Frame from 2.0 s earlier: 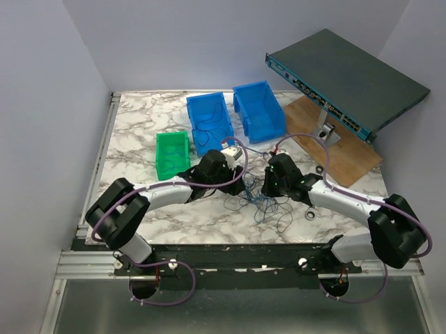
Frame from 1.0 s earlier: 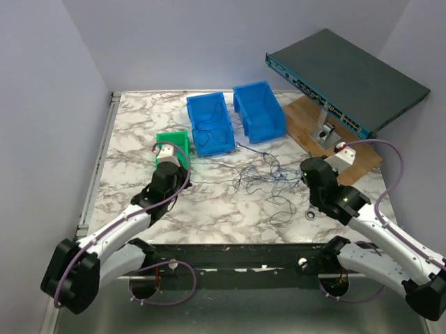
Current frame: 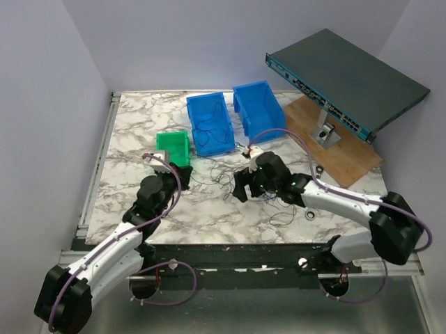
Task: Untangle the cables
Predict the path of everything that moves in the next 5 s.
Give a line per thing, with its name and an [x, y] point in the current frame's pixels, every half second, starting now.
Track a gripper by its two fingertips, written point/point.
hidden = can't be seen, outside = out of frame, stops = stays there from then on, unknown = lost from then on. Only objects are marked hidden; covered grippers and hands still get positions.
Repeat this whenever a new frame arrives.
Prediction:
tangle of blue and black cables: [263, 189] [265, 189] [279, 189] [291, 188] stops
thin black cable: [217, 175] [215, 175] [208, 172] [199, 166] [208, 168] [208, 168] [208, 166] [211, 167] [217, 170] [222, 170] [223, 173]
thin dark purple cable: [255, 174] [257, 173] [269, 177] [285, 173] [283, 175] [281, 175] stops
robot's left gripper: [191, 166]/[191, 166] [186, 164]/[186, 164] [166, 168]/[166, 168] [173, 167]/[173, 167] [183, 166]/[183, 166] [184, 168]/[184, 168] [184, 168]/[184, 168] [195, 169]/[195, 169] [208, 172]/[208, 172] [214, 173]/[215, 174] [215, 173]/[222, 177]
robot's right gripper: [234, 192]/[250, 183] [226, 184]/[243, 177] [274, 180]/[275, 180] [286, 170]/[302, 176] [241, 167]/[257, 161] [240, 169]/[256, 164] [247, 164]/[248, 163] [233, 160]/[233, 160] [228, 169]/[228, 169] [225, 168]/[225, 168] [223, 173]/[223, 173]

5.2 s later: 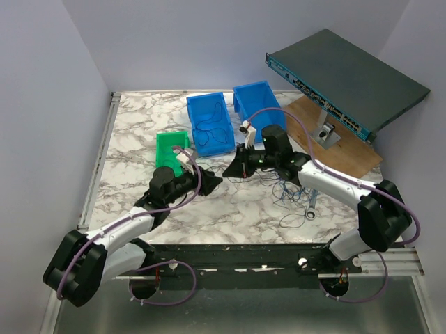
thin black cable: [223, 174] [223, 178] [225, 179] [226, 178] [226, 178] [224, 176] [222, 175] [221, 176] [221, 177] [216, 175] [202, 169]
robot's left gripper: [215, 173]/[222, 178] [220, 173]/[226, 176] [225, 174]/[230, 174] [227, 171]/[230, 171] [227, 171]/[230, 170] [229, 169]/[229, 169] [226, 168]/[226, 168] [220, 170]/[220, 170] [216, 171]/[216, 171] [214, 170]/[214, 170] [184, 161]/[184, 161]
robot's right gripper: [223, 175]/[223, 175] [228, 176]/[228, 176] [231, 174]/[231, 174] [235, 172]/[236, 172] [230, 179]/[230, 179] [227, 182]/[228, 182] [235, 184]/[251, 174] [244, 174]/[264, 168] [249, 181]/[269, 176] [244, 186]/[258, 182] [271, 180]/[272, 180]

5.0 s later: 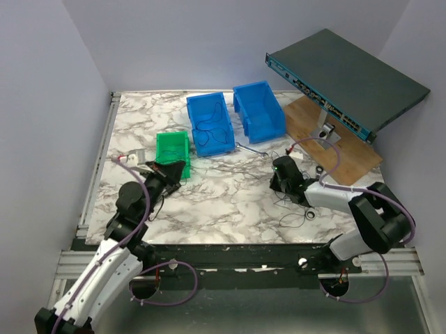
green plastic bin: [173, 155] [173, 155] [173, 155] [173, 155] [173, 155] [153, 163] [135, 171] stops
blue plastic bin: [210, 124] [210, 124] [210, 124] [210, 124] [210, 124] [191, 134] [175, 143] stops
blue plastic bin: [259, 112] [259, 112] [259, 112] [258, 113] [255, 114] [235, 123] [222, 130] stops
thin black cable: [202, 169] [169, 167] [171, 165] [174, 164] [175, 164] [183, 161] [196, 152] [210, 137] [218, 127] stops
thin dark purple cable: [273, 171] [263, 170] stops
robot's left gripper: [183, 161]/[183, 161] [163, 166]/[163, 166] [175, 159]/[175, 159] [181, 157]/[181, 157] [181, 158]/[181, 158] [187, 160]/[187, 160] [196, 143]/[196, 143] [215, 105]/[229, 102] [180, 122]/[202, 117] [148, 178]/[166, 168] [137, 177]/[151, 165]
robot's right gripper: [272, 180]/[272, 180] [278, 174]/[279, 175] [250, 153]/[267, 153] [237, 123]/[254, 124] [235, 126]/[239, 126] [206, 141]/[215, 140] [206, 149]/[224, 146] [242, 136]/[262, 136] [234, 147]/[252, 145] [220, 157]/[235, 152] [179, 165]/[195, 159]

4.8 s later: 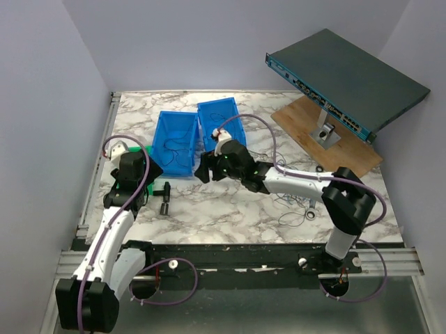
green plastic bin: [135, 171] [137, 171] [142, 171] [147, 169] [147, 166] stops
blue plastic bin: [175, 143] [176, 143] [180, 141] [185, 137] stops
tangle of blue and black cables: [283, 186] [283, 186] [283, 186] [283, 186] [283, 186] [282, 187] [278, 189] [271, 191] stops
robot's left gripper: [140, 176]/[156, 164] [143, 175]/[155, 166] [156, 168]/[163, 163] [162, 160]/[169, 155] [165, 158]/[184, 152] [182, 172]/[203, 174] [197, 172]/[215, 181] [209, 174]/[226, 184] [217, 176]/[233, 187] [219, 178]/[234, 188] [226, 182]/[242, 192]
robot's right gripper: [196, 173]/[209, 167] [185, 162]/[199, 159] [198, 153]/[206, 152] [207, 148]/[225, 146] [266, 157]/[286, 160] [283, 168]/[289, 169] [229, 193]/[229, 193] [241, 181]/[260, 178] [262, 185]/[284, 187] [268, 192]/[290, 194] [283, 185]/[292, 188]

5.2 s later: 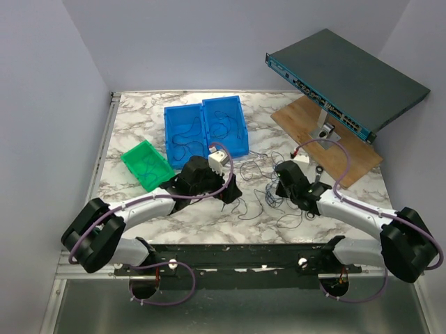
tangle of blue and black cables: [268, 191] [263, 195] [259, 198] [258, 197] [258, 197] [257, 194] [255, 192] [253, 192] [249, 187] [244, 182] [245, 184]
robot's left gripper: [226, 182]/[242, 193] [227, 179]/[242, 192] [238, 189]/[239, 189] [232, 183]/[232, 183] [229, 182]/[229, 182] [224, 179]/[224, 179] [213, 173]/[213, 173] [209, 173]/[209, 173] [174, 170]/[174, 170] [159, 176]/[159, 176] [187, 172]/[187, 172]
robot's right gripper: [279, 186]/[279, 186] [244, 187]/[244, 187] [243, 186]/[245, 185] [262, 179]/[284, 181] [261, 189]/[283, 189] [270, 186]/[277, 186] [272, 178]/[289, 180] [270, 184]/[273, 185] [304, 162]/[304, 162] [323, 161]/[323, 161] [299, 159]/[299, 159]

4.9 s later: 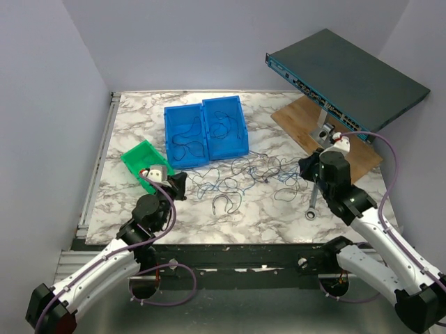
tangle of blue and black cables: [245, 182] [244, 191] [243, 199] [243, 199] [243, 200] [242, 202] [242, 202] [240, 203] [238, 203] stops
thin dark purple cable: [256, 168] [253, 168] [251, 169] [251, 169] [269, 153] [286, 128] [261, 123] [228, 103] [198, 89] [194, 111] [189, 132]
robot's left gripper: [185, 172]/[185, 172] [202, 175]/[202, 175] [206, 176]/[206, 176] [206, 176]/[206, 176] [203, 175]/[203, 175] [201, 173]/[201, 173] [200, 175]/[200, 175] [194, 190]/[194, 190] [184, 191]/[184, 191] [176, 192]/[176, 192] [173, 190]/[173, 190]
robot's right gripper: [302, 160]/[302, 160] [250, 186]/[255, 185] [265, 162]/[283, 166] [274, 171]/[277, 171] [291, 139]/[291, 139] [297, 108]/[297, 108] [264, 103]/[264, 103] [228, 91]/[228, 91] [186, 82]/[186, 82] [177, 104]/[177, 104] [177, 123]/[192, 117]

